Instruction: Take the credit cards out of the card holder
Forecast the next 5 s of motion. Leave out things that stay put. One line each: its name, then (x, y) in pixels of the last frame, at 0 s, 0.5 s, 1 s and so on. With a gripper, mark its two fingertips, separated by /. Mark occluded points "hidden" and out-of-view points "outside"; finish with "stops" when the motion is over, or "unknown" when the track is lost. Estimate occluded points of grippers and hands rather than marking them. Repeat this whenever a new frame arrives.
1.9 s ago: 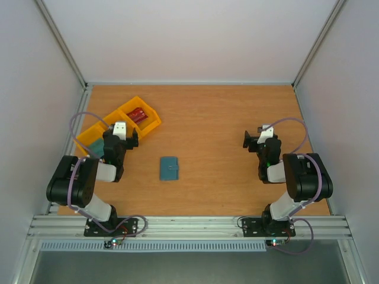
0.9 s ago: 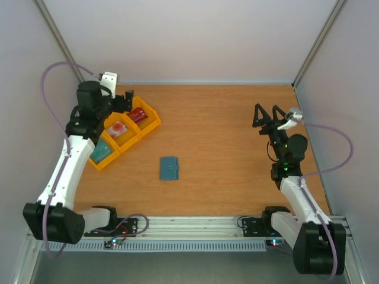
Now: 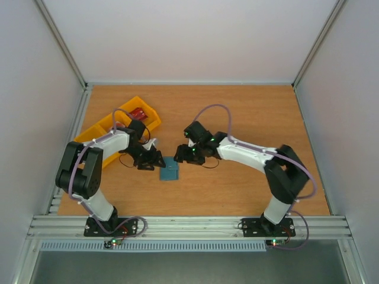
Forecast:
teal card holder: (169, 168) (169, 168) (169, 165) (164, 119) (171, 125) (171, 134) (171, 140) (174, 146) (169, 136) (163, 132) (161, 126)
robot's left gripper: (154, 169)/(165, 166) (162, 170)/(170, 164) (166, 165)/(168, 164) (162, 122)/(164, 122) (167, 127)/(168, 129) (167, 137)/(168, 140) (169, 142)/(169, 145) (169, 141)/(168, 153) (165, 136)/(166, 137) (160, 131)/(162, 132) (160, 127)/(162, 128)
robot's right gripper: (175, 161)/(186, 158) (169, 165)/(178, 165) (170, 162)/(177, 163) (179, 134)/(191, 122) (192, 147)/(195, 119) (178, 157)/(177, 140) (179, 150)/(179, 148) (185, 158)/(183, 154) (192, 136)/(196, 125) (169, 138)/(175, 125) (170, 130)/(174, 122)

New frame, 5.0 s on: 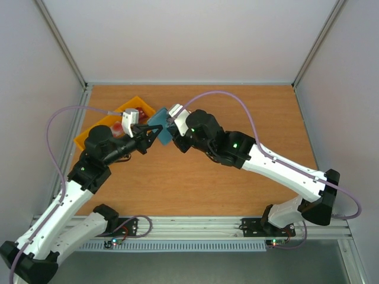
teal card holder: (161, 125) (168, 131) (174, 147) (177, 152) (179, 158) (180, 163) (182, 155) (184, 143) (182, 136) (174, 137) (174, 140)
robot's left gripper: (160, 126)/(162, 127) (164, 131)/(166, 132) (170, 146)/(171, 148) (173, 148)/(174, 150) (175, 157)/(175, 159) (176, 161)/(175, 164) (175, 148)/(176, 158) (165, 139)/(177, 153) (165, 138)/(175, 149) (167, 143)/(169, 145) (167, 143)/(167, 143)
robot's right gripper: (170, 129)/(174, 121) (182, 119)/(182, 119) (196, 153)/(202, 126) (184, 150)/(189, 129) (192, 156)/(191, 142) (186, 167)/(183, 153) (180, 160)/(180, 159) (188, 139)/(188, 139) (184, 138)/(184, 138) (180, 140)/(180, 139) (177, 147)/(181, 136)

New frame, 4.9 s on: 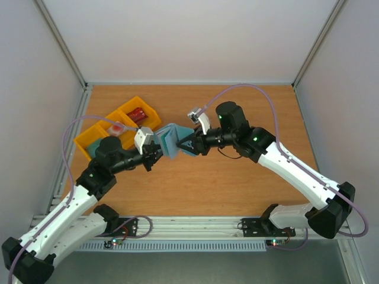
teal card holder: (175, 140) (169, 138) (164, 137) (169, 140) (172, 141) (178, 142) (183, 142) (184, 143) (182, 145) (175, 146) (171, 150)
white card with red circles: hidden hidden hidden hidden (178, 143) (182, 143) (186, 143) (187, 145) (183, 146) (177, 149) (178, 153)
robot's left gripper: (168, 144)/(169, 145) (159, 142)/(160, 143) (157, 141)/(159, 142) (162, 146)/(163, 146) (164, 148)/(165, 148) (169, 151)/(172, 159) (169, 144)/(174, 156) (170, 148)/(171, 152) (168, 143)/(172, 152) (163, 139)/(170, 149) (163, 142)/(167, 147)
robot's right gripper: (178, 146)/(181, 138) (159, 152)/(169, 134) (153, 140)/(166, 126) (167, 142)/(175, 131) (175, 141)/(177, 137) (191, 142)/(191, 140) (186, 139)/(186, 137) (184, 143)/(184, 141) (179, 144)/(179, 142) (175, 143)/(175, 141) (174, 151)/(174, 149)

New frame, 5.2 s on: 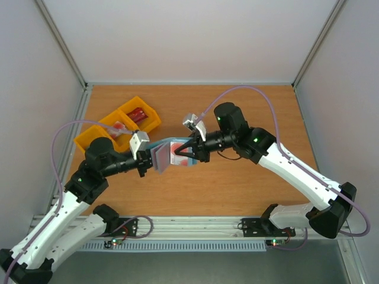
teal card holder: (171, 153) (160, 139) (165, 147) (171, 154) (178, 149) (193, 139) (182, 142) (182, 143) (183, 144) (183, 135) (182, 136)
white card with red circles: (179, 154) (160, 140) (168, 148) (177, 155) (184, 151) (197, 140) (184, 145) (184, 147) (184, 150) (187, 138) (186, 139)
robot's left gripper: (167, 149)/(167, 150) (150, 137)/(151, 138) (160, 145)/(161, 146) (166, 151)/(166, 151) (149, 139)/(161, 144) (171, 145)/(174, 150) (174, 143)/(180, 147) (174, 145)/(177, 149) (174, 147)/(176, 153) (171, 142)/(174, 149) (178, 139)/(182, 147)
robot's right gripper: (176, 153)/(176, 150) (180, 149)/(188, 135) (184, 155)/(193, 133) (181, 156)/(182, 149) (192, 147)/(193, 145) (199, 141)/(200, 139) (187, 145)/(188, 143) (189, 155)/(189, 152) (191, 154)/(191, 151) (194, 135)/(195, 133) (188, 139)/(189, 136)

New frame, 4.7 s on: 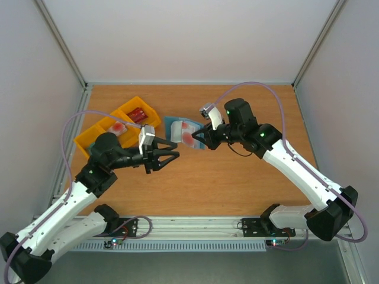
teal card holder: (185, 132) (180, 139) (177, 145) (178, 148) (179, 149) (179, 150) (181, 152) (182, 151) (197, 137) stops
white card with red circles: (188, 135) (184, 143) (182, 149) (182, 152) (183, 154) (183, 154) (183, 156) (181, 153) (168, 144) (143, 132) (117, 120)
robot's left gripper: (176, 144)/(178, 153) (175, 136)/(180, 143) (173, 143)/(176, 148) (175, 151)/(175, 151) (177, 151)/(177, 151) (176, 150)/(176, 150) (175, 152)/(175, 152) (173, 150)/(173, 150) (161, 142)/(161, 142) (130, 119)/(130, 119) (113, 116)/(113, 116)
robot's right gripper: (193, 135)/(194, 133) (187, 143)/(187, 140) (188, 149)/(188, 146) (189, 153)/(189, 150) (190, 153)/(190, 150) (191, 157)/(190, 150) (193, 157)/(193, 154) (195, 155)/(195, 153) (208, 142)/(208, 140) stops

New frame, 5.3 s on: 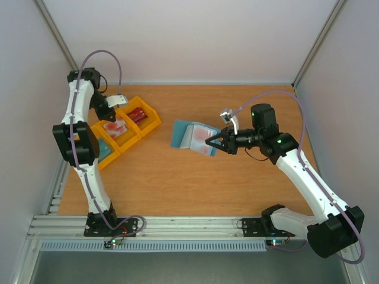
teal card holder: (195, 138) (195, 138) (194, 139) (194, 140) (194, 140) (195, 135) (182, 154) stops
robot's left gripper: (114, 121)/(114, 121) (113, 122)/(113, 122) (113, 124)/(113, 124) (109, 118)/(113, 124) (112, 100)/(118, 108) (144, 108)/(150, 122) (165, 143)/(175, 157) (173, 154)/(174, 155) (177, 154)/(177, 155) stops
robot's right gripper: (207, 141)/(207, 139) (206, 142)/(206, 140) (206, 142)/(206, 140) (206, 143)/(206, 141) (206, 143)/(206, 141) (205, 139)/(206, 137) (193, 158)/(193, 156) (191, 161)/(192, 157) (185, 153)/(187, 145) (186, 168)/(185, 154) (190, 163)/(191, 151)

